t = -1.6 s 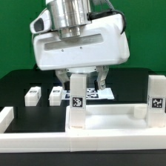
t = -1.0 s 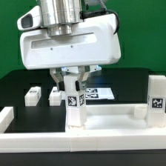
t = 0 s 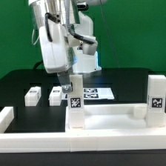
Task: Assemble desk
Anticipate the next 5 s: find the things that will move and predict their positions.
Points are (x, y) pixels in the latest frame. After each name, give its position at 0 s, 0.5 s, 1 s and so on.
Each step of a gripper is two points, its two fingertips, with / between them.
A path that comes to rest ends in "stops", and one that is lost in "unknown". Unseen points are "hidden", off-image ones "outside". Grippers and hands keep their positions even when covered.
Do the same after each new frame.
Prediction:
gripper: (69, 90)/(68, 92) (68, 87)/(84, 90) (60, 89)/(88, 88) (62, 92)/(87, 91) (69, 91)/(80, 92) (78, 91)/(78, 94) (72, 91)/(76, 95) (65, 93)/(85, 94) (68, 94)/(92, 94) (73, 94)/(83, 95) (83, 94)/(83, 97)

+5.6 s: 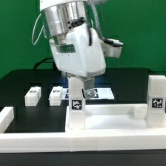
gripper: (77, 93)/(87, 97) (71, 94)/(92, 96) (64, 95)/(91, 94) (68, 95)/(80, 96) (71, 94)/(73, 97) (74, 93)/(71, 97) (76, 92)/(69, 99) (85, 69)/(77, 74) (86, 70)/(79, 76) (110, 64)/(110, 70) (109, 66)/(109, 72)

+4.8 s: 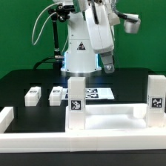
white desk leg: (77, 104) (77, 104) (77, 104) (77, 104) (72, 101) (71, 100) (74, 102) (81, 103) (105, 101) (133, 100) (151, 96)
white desk leg: (157, 101) (157, 101) (157, 101) (157, 101) (151, 100) (149, 100) (152, 99) (145, 93) (140, 89) (137, 85) (130, 82)
white desk top: (117, 121) (117, 121) (117, 121) (117, 121) (112, 119) (110, 119) (112, 118) (104, 116) (109, 116) (117, 115) (123, 114)
gripper: (110, 65)/(110, 71) (97, 81)/(98, 88) (105, 100)/(106, 107) (114, 105)/(116, 115) (115, 109)/(115, 110) (115, 109)/(115, 110) (114, 109)/(114, 110) (95, 107)/(97, 108) (89, 107)/(91, 108) (84, 108)/(87, 108) (88, 109)/(91, 109)

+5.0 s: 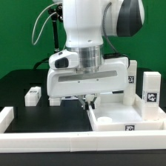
white desk leg: (151, 96) (145, 93) (141, 92) (139, 92) (141, 92) stops
white desk leg: (130, 82) (112, 81) hidden hidden hidden hidden hidden (76, 93) stops
white desk top: (123, 114) (108, 114) (101, 115) (101, 117) (104, 119) (106, 119) (111, 120) (115, 121) stops
gripper: (88, 109)/(91, 109) (75, 114)/(77, 113) (78, 120)/(80, 119) (84, 122)/(85, 121) (92, 127)/(93, 126) (92, 127)/(93, 126) (106, 128)/(106, 127) (111, 131)/(111, 130) (109, 134)/(111, 127) (107, 137)/(110, 126) (106, 136)/(109, 125)

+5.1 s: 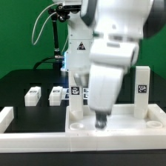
gripper: (102, 127)/(106, 117) (69, 106)/(84, 98) (53, 94)/(79, 89) outside/(24, 68) outside/(29, 78) (12, 86)/(33, 88) (17, 88)/(36, 89) (19, 88)/(38, 89) (25, 87)/(41, 85) (24, 90)/(40, 88) (34, 91)/(51, 91)

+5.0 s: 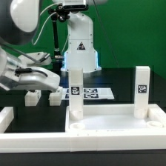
white desk leg: (56, 96) (56, 96) (56, 96) (56, 96) (56, 96) (56, 96) (56, 96) (60, 96) (63, 96) (62, 93) (59, 81)
gripper: (34, 91)/(51, 91) (36, 91)/(53, 91) (42, 93)/(59, 94) (45, 94)/(62, 96) (46, 94)/(63, 96) (46, 92)/(63, 93) (49, 95)/(66, 97) (51, 96)/(64, 97) (53, 96)/(61, 97) (53, 96)/(61, 97) (49, 75)/(56, 75)

